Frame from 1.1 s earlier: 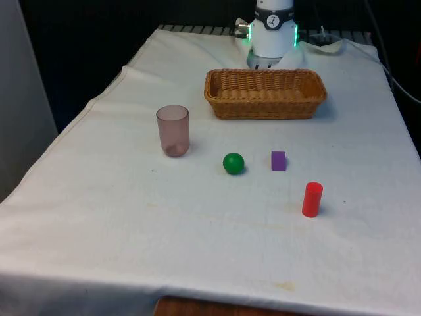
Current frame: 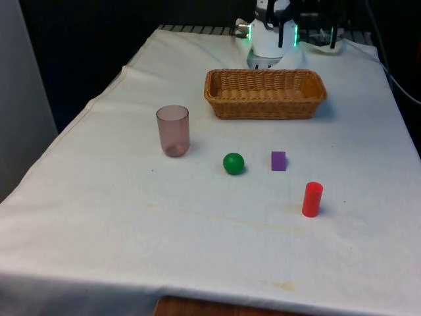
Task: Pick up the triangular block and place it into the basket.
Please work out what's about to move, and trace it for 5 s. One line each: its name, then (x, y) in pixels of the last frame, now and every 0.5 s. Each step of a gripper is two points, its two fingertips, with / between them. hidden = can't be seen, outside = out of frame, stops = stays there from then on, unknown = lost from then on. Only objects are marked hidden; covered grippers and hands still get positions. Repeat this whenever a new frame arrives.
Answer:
purple triangular block: (278, 161) (278, 161) (278, 161) (278, 161) (278, 161) (278, 161) (274, 161) (270, 161) (269, 155) (273, 132) (277, 105)
black robot gripper: (280, 47)/(332, 48) (284, 76)/(335, 79) (279, 102)/(328, 106) (271, 120)/(318, 125) (263, 132)/(309, 137) (255, 144)/(301, 149) (257, 151)/(290, 155) (259, 158)/(279, 161) (260, 154)/(278, 157) (264, 130)/(282, 133) (268, 104)/(286, 106)

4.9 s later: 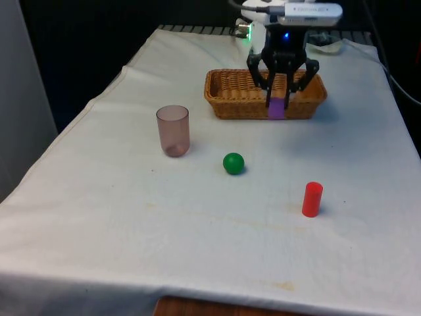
purple triangular block: (276, 109) (279, 92) (281, 81) (278, 76) (272, 81) (266, 90) (261, 95) (257, 93) (251, 91) (250, 96) (250, 99)
black robot gripper: (267, 107)/(285, 109) (270, 92)/(288, 93) (272, 81)/(290, 83) (270, 75)/(287, 77) (264, 81)/(280, 82) (258, 90)/(273, 90) (253, 95)/(269, 95) (250, 93)/(273, 94) (243, 89)/(280, 91) (242, 86)/(281, 88) (241, 80)/(281, 81)

